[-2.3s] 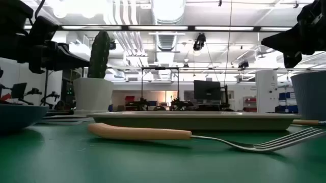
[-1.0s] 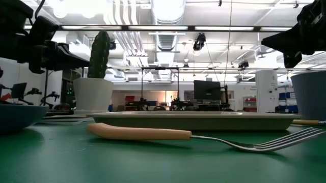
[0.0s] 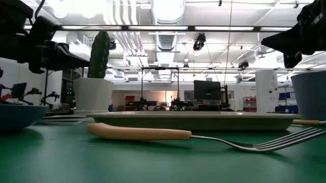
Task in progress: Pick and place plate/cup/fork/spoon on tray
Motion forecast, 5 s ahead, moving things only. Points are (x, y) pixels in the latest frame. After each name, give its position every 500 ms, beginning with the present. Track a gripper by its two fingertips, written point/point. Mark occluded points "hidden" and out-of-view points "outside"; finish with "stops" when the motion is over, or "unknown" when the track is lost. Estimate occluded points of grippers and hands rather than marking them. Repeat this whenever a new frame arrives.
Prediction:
robot's left gripper: (89, 70)/(89, 70) (89, 70)/(89, 70) (89, 70)/(89, 70) (90, 59)/(90, 59) (90, 23)/(90, 23) outside outside outside (262, 3)/(262, 3) (290, 15)/(290, 15) (318, 26)/(318, 26)
robot's right gripper: (263, 50)/(263, 50) (263, 47)/(263, 47) (262, 44)/(262, 44) (262, 33)/(262, 33) outside outside outside outside outside outside outside

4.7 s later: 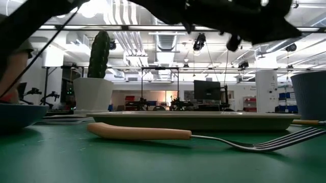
robot's left gripper: (299, 34)/(300, 34) (310, 29)/(310, 29) (308, 49)/(314, 49) (303, 54)/(313, 54) (284, 3)/(292, 0) outside (284, 3)/outside (281, 14)/(291, 10) (278, 27)/(287, 23) (279, 27)/(289, 22) (278, 31)/(289, 25)
robot's right gripper: outside outside outside outside outside (299, 26)/(299, 26) (324, 68)/(324, 68) (305, 73)/(305, 73) (313, 77)/(313, 77) (303, 71)/(303, 71) (302, 67)/(302, 67)

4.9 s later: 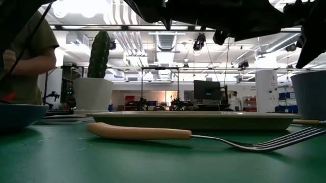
blue ribbed cup: (315, 98) (315, 98) (315, 98) (315, 98) (315, 98) (307, 96) (301, 95) (299, 96) (297, 97) stops
robot's left gripper: (278, 30)/(289, 25) (277, 34)/(287, 29) (277, 34)/(288, 29) (277, 36)/(288, 31) (278, 35)/(288, 30) (278, 34)/(289, 28) (287, 26)/(298, 21) (290, 60)/(300, 59) (281, 74)/(290, 75) (276, 79)/(284, 80) (276, 86)/(279, 87)
robot's right gripper: (301, 67)/(301, 67) (306, 60)/(306, 60) (313, 63)/(312, 63) outside outside outside (323, 77)/(323, 77) (321, 77)/(321, 77) (319, 76)/(319, 76) (309, 75)/(309, 75) (306, 67)/(306, 67)

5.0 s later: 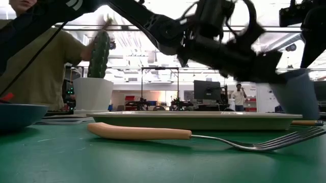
blue ribbed cup: (296, 97) (279, 105) (266, 107) (261, 107) (258, 107) (257, 107) (261, 106) (266, 106) (270, 106) (274, 106) (270, 103)
robot's left gripper: (276, 86)/(279, 87) (278, 85)/(278, 85) (261, 72)/(261, 72) (245, 84)/(245, 84) (214, 73)/(214, 73) (207, 44)/(207, 44) (227, 66)/(234, 63) (239, 87)/(250, 83) (252, 95)/(263, 89) (263, 98)/(270, 95) (277, 69)/(277, 69)
robot's right gripper: (306, 67)/(306, 67) (309, 67)/(309, 67) (279, 72)/(279, 72) (261, 90)/(261, 90) (256, 97)/(256, 97) (251, 84)/(251, 84) (256, 99)/(256, 99) (255, 94)/(255, 94) (255, 93)/(255, 93) (255, 92)/(255, 92) (254, 76)/(254, 76)

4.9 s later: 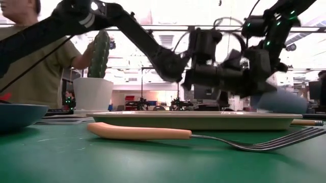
blue ribbed cup: (279, 103) (231, 101) (183, 99) (135, 97) (152, 96) (147, 99) (146, 99) (148, 100) stops
robot's left gripper: (274, 83)/(274, 83) (245, 24)/(245, 24) (158, 51)/(158, 51) (137, 88)/(137, 88) (152, 88)/(152, 88) (149, 88)/(149, 88) (148, 88)/(148, 88) (146, 87)/(149, 87) (149, 72)/(153, 71) (189, 34)/(192, 28) (192, 23)/(195, 17)
robot's right gripper: (254, 83)/(254, 83) (254, 39)/(254, 39) (254, 15)/(254, 15) (253, 22)/(253, 22) (253, 22)/(253, 22) (253, 22)/(253, 22) (253, 23)/(253, 23) (253, 23)/(253, 23) (256, 24)/(256, 24) (254, 40)/(254, 40) (253, 10)/(253, 10)

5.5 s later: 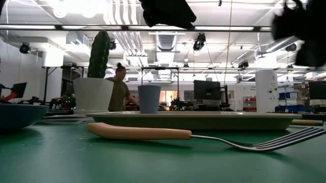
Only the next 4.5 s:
spoon with yellow handle: (318, 123) (318, 123) (318, 123) (314, 113) (310, 101) (305, 89) (275, 80) (241, 73) (223, 71) (212, 71)
pale green tray: (194, 121) (194, 121) (194, 121) (191, 121) (187, 121) (183, 121) stops
robot's left gripper: (189, 27)/(192, 22) (190, 26)/(192, 21) (190, 26)/(193, 20) (190, 26)/(193, 21) (190, 26)/(193, 21) (190, 28)/(193, 22) (188, 44)/(191, 38) (190, 43)/(193, 37) (188, 61)/(193, 56) (189, 74)/(192, 71)
robot's right gripper: outside outside (317, 115)/(314, 115) (321, 135)/(319, 132) outside outside (270, 70)/(270, 71) (238, 79)/(237, 79) (222, 74)/(220, 74) (214, 76)/(212, 75)

